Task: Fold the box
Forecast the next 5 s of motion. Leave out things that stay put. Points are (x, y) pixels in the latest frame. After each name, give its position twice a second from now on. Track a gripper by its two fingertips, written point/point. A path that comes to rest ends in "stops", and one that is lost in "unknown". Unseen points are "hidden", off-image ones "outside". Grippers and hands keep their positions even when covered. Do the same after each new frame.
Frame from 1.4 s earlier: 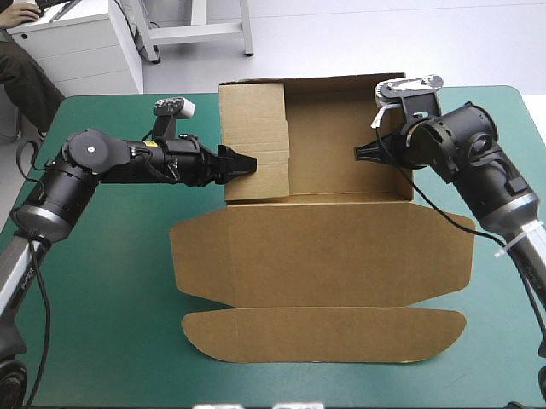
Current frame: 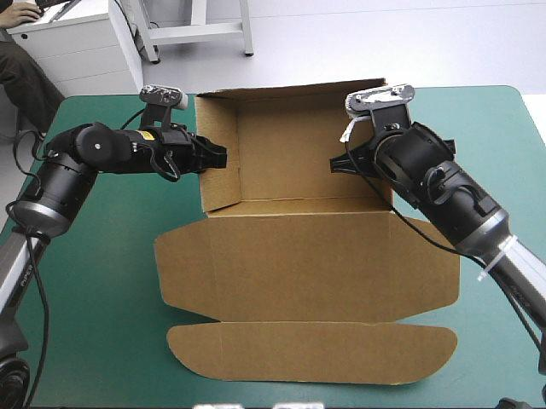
brown cardboard box: (305, 240) (306, 248) (308, 251) (306, 256) (304, 270) (301, 282) (300, 287) stops
left gripper: (210, 157)/(217, 160) (212, 157)/(219, 161) (214, 157)/(221, 160) (214, 164)/(221, 166) (218, 181)/(224, 182) (222, 196)/(233, 198) (223, 202)/(243, 208) (222, 186)/(245, 193) (209, 160)/(233, 168) (148, 169)/(174, 180) (102, 246)/(128, 252)
right gripper: (375, 162)/(382, 161) (377, 165)/(385, 164) (378, 166)/(386, 165) (381, 171)/(388, 171) (374, 189)/(382, 189) (362, 204)/(379, 203) (350, 208)/(387, 205) (349, 184)/(391, 180) (363, 158)/(406, 154) (377, 170)/(421, 168) (363, 193)/(405, 192)

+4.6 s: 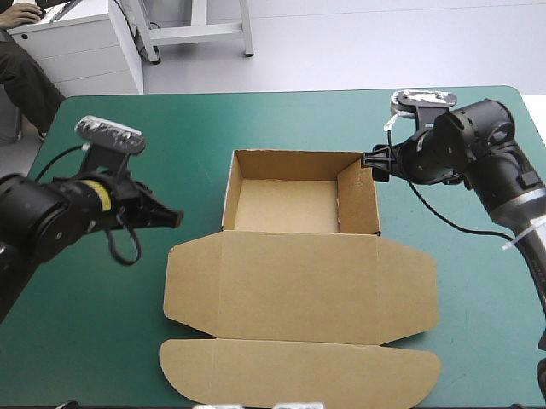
brown cardboard box: (300, 287) (300, 287) (300, 287) (305, 273) (373, 237) (439, 217) (462, 218) (469, 218) stops
left gripper: (125, 179)/(150, 191) (93, 274)/(119, 279) (81, 293)/(107, 296) (75, 302)/(102, 303) (74, 301)/(100, 302) (73, 299)/(99, 301) (73, 297)/(100, 299) (76, 294)/(97, 296) (82, 289)/(94, 291) (75, 296)/(84, 298) (65, 309)/(72, 312)
right gripper: (380, 180)/(423, 179) (356, 199)/(397, 198) (361, 208)/(383, 207) (372, 200)/(381, 200) (450, 176)/(458, 177) outside outside outside (472, 260)/(503, 257) (471, 282)/(486, 280) (472, 304)/(480, 302)

